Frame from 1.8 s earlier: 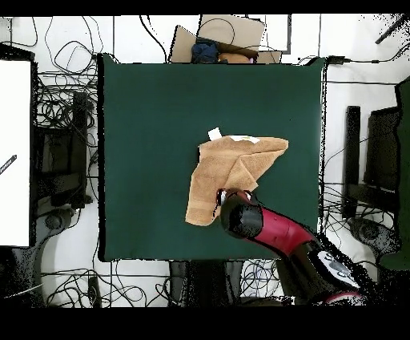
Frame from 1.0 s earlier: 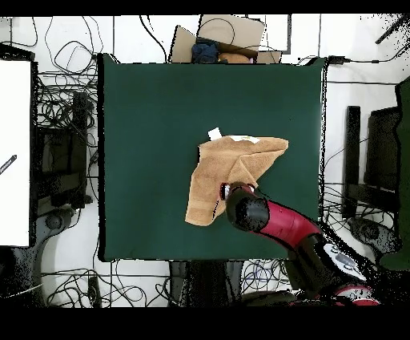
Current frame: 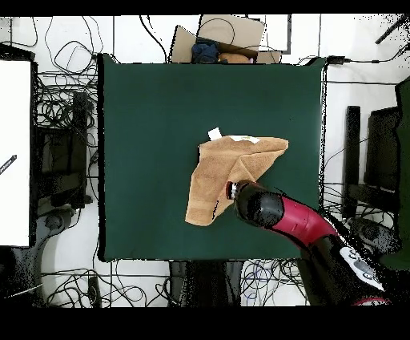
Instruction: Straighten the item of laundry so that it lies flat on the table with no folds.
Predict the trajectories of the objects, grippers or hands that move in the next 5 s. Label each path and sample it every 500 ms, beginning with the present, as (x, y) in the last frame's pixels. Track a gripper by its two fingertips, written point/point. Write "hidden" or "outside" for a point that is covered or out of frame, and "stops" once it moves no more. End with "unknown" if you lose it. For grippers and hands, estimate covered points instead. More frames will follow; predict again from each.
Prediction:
gripper: (232, 185)/(244, 185) (242, 181)/(254, 182) (244, 177)/(256, 177) (241, 179)/(253, 179) (240, 181)/(251, 181) (241, 180)/(252, 180) (244, 178)/(255, 177) (247, 176)/(258, 176) (250, 178)/(261, 178) (246, 179)/(257, 179) (241, 178)/(252, 178)

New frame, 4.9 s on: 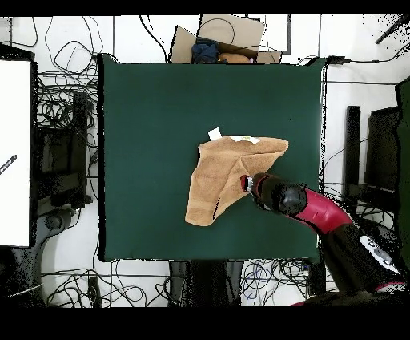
gripper: (242, 178)/(252, 178) (242, 178)/(252, 178) (243, 177)/(252, 178) (248, 178)/(248, 178) (248, 178)/(248, 178) (248, 177)/(248, 177) (247, 178)/(247, 178) (246, 175)/(246, 175) (244, 174)/(244, 174) (242, 176)/(242, 176) (242, 177)/(242, 177)

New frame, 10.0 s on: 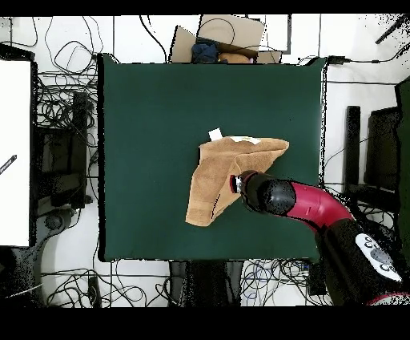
gripper: (239, 178)/(239, 178) (240, 177)/(240, 177) (236, 177)/(236, 177) (237, 180)/(237, 180) (234, 182)/(234, 182) (233, 187)/(233, 187) (238, 188)/(238, 188) (247, 187)/(247, 187) (259, 184)/(259, 184) stops

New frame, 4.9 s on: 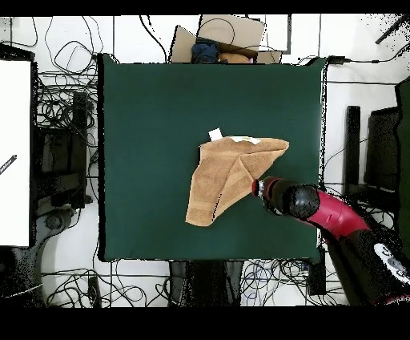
gripper: (258, 184)/(258, 184) (253, 187)/(253, 187) (253, 188)/(253, 188) (253, 188)/(253, 188) (253, 188)/(253, 188) (252, 188)/(254, 188) (248, 188)/(259, 188) (248, 188)/(259, 188) (249, 187)/(260, 187) (253, 184)/(264, 184) (258, 181)/(270, 180)

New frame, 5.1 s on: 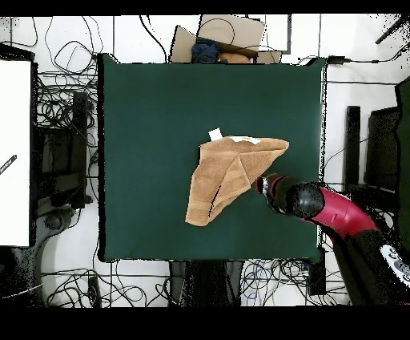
gripper: (258, 180)/(270, 180) (254, 180)/(265, 179) (247, 183)/(258, 183) (242, 186)/(253, 185) (240, 186)/(250, 186) (236, 189)/(246, 188) (234, 191)/(245, 190) (233, 191)/(243, 190) (229, 190)/(240, 189) (228, 188)/(238, 186) (232, 186)/(233, 186)

